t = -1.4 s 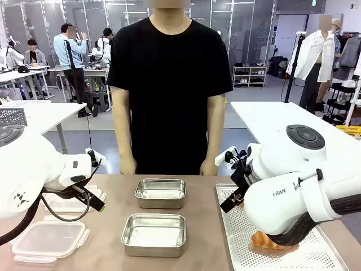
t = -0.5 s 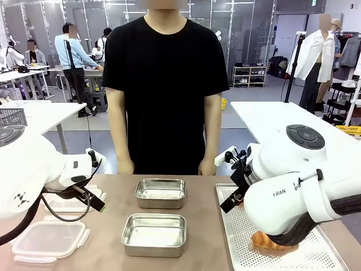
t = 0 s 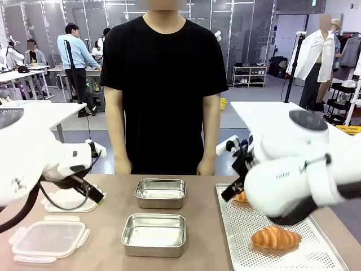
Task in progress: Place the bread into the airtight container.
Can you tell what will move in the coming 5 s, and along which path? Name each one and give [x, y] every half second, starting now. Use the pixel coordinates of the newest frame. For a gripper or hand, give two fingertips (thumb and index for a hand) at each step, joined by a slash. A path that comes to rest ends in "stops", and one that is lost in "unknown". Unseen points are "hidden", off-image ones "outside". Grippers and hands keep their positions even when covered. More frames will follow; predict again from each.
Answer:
robot's left gripper: [102, 203]/[84, 190] [67, 153]/[49, 144] outside outside outside outside outside stops
robot's right gripper: [244, 186]/[225, 199] [278, 132]/[257, 140] [356, 44]/[328, 51] outside outside outside outside outside outside [296, 175]/[301, 207] [299, 204]/[305, 230]

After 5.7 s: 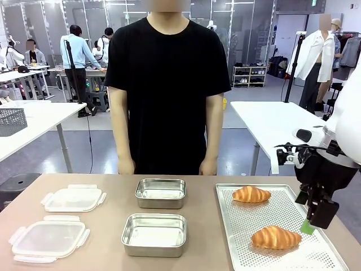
large croissant: [276, 238] [276, 238] [276, 238] [276, 238] [276, 238] [276, 238] [276, 238] [275, 230] [248, 216] [204, 207] [174, 213]
robot's right gripper: [300, 205]/[304, 231] [287, 205]/[292, 231] [276, 217]/[284, 242] [279, 220]/[286, 244] [276, 225]/[283, 249] [272, 230]/[278, 252] [272, 236]/[275, 247] [271, 230]/[274, 241] [253, 203]/[255, 214] [205, 205]/[204, 214] [173, 211]/[170, 221]

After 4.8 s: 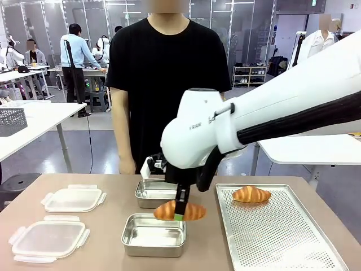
large croissant: [180, 211] [165, 216] [157, 224] [154, 228] [153, 234] [155, 236] stops
hand on the left: [134, 176]/[130, 182] [133, 176]/[130, 182] [133, 176]/[130, 182] [133, 176]/[130, 182] [133, 176]/[130, 182] [134, 176]/[130, 182] [136, 176]/[133, 181] [142, 174]/[139, 180] [139, 173]/[136, 179] [132, 167]/[132, 172] [92, 188]/[88, 195]
hand on the right: [201, 176]/[205, 182] [201, 176]/[205, 182] [201, 176]/[205, 182] outside outside outside outside outside [218, 174]/[221, 180] [212, 173]/[215, 179] [198, 173]/[202, 178]
robot's right gripper: [182, 209]/[180, 219] [166, 214]/[162, 224] [158, 221]/[154, 232] [154, 227]/[149, 241] [154, 220]/[146, 242] [155, 217]/[146, 240] [155, 218]/[147, 240] [155, 218]/[147, 240] [155, 218]/[147, 240] [192, 183]/[182, 201] [259, 158]/[253, 180]

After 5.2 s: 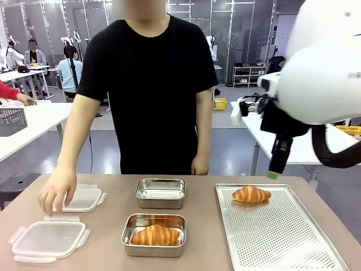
small croissant: [252, 195] [252, 195] [252, 195] [252, 195] [252, 195] [252, 195] [252, 195] [252, 194] [252, 191] [269, 184] [313, 171]
translucent plastic lid: [49, 239] [60, 228] [126, 164] [153, 187] [154, 227] stops
hand on the left: [67, 205]/[59, 214] [71, 209]/[65, 212] [111, 151]/[106, 159] [125, 187]/[122, 197] [127, 224]/[116, 229] [133, 223]/[124, 234] [152, 209]/[159, 238] [149, 214]/[154, 245] [142, 226]/[132, 254] [138, 222]/[121, 243] [137, 193]/[130, 206]
hand on the right: [192, 173]/[196, 178] [184, 166]/[189, 172] [162, 148]/[175, 161] [177, 186]/[188, 192] [179, 230]/[194, 232] [174, 227]/[188, 237] [156, 208]/[159, 240] [163, 213]/[161, 236] [165, 224]/[177, 244] [173, 219]/[192, 236] [190, 190]/[203, 201]
robot's right gripper: [279, 152]/[272, 176] [313, 162]/[294, 180] [291, 176]/[272, 190] [284, 179]/[266, 192] [273, 173]/[264, 191] [261, 172]/[264, 189] [253, 180]/[255, 196] [248, 186]/[250, 200] [249, 193]/[250, 200] [252, 178]/[252, 184] [258, 163]/[257, 170]

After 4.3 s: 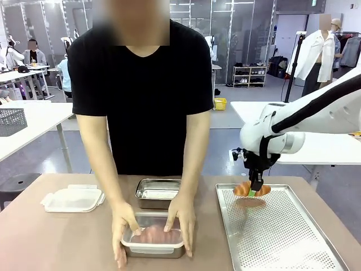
small croissant: [252, 189] [296, 176] [340, 163] [330, 159] [283, 161] [235, 160] [200, 151] [176, 161] [167, 171] [161, 179] [161, 183]
hand on the left: [138, 233]/[118, 259] [137, 204]/[126, 221] [136, 175]/[135, 183] [139, 165]/[140, 169] [145, 167]/[144, 171] [148, 168]/[146, 172] [143, 168]/[140, 173] [130, 170]/[127, 174] [129, 171]/[126, 176] stops
hand on the right: [166, 230]/[187, 250] [183, 201]/[198, 215] [200, 172]/[209, 180] [209, 164]/[215, 169] [213, 169]/[218, 174] [216, 173]/[220, 178] [210, 173]/[214, 179] [192, 173]/[196, 179] stops
robot's right gripper: [250, 189]/[251, 195] [248, 165]/[248, 172] [319, 164]/[315, 171] outside/[356, 166] [336, 161]/[332, 169] [229, 157]/[228, 167] [200, 148]/[198, 157] [176, 159]/[174, 167] [167, 171]/[164, 178] [162, 178]/[159, 185] [164, 181]/[159, 190]

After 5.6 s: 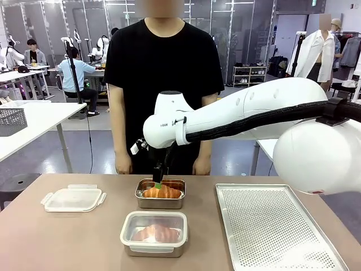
translucent plastic lid: [74, 199] [74, 199] [74, 199] [74, 199] [74, 199] [74, 199] [76, 199] [86, 194] [105, 177] [128, 150] [151, 173]
hand on the left: [131, 172]/[129, 177] [131, 172]/[128, 177] [129, 172]/[126, 177] [123, 172]/[120, 177] [101, 172]/[94, 176] [78, 172]/[69, 174] [53, 179]/[44, 180] [63, 181]/[58, 185] [87, 150]/[86, 156] [114, 121]/[108, 129] [133, 162]/[123, 166]
hand on the right: [193, 173]/[197, 179] [192, 173]/[196, 179] [190, 173]/[194, 179] [188, 173]/[192, 179] [182, 173]/[186, 179] [176, 173]/[180, 179] [173, 172]/[177, 177] [170, 168]/[172, 173] [168, 159]/[168, 168] [172, 153]/[174, 168] [178, 174]/[186, 183]
robot's right gripper: [165, 175]/[157, 187] [165, 174]/[158, 187] [165, 174]/[158, 187] [165, 174]/[158, 187] [168, 163]/[159, 175] [198, 137]/[187, 147] [257, 111]/[242, 121] [326, 52]/[300, 63] outside outside outside

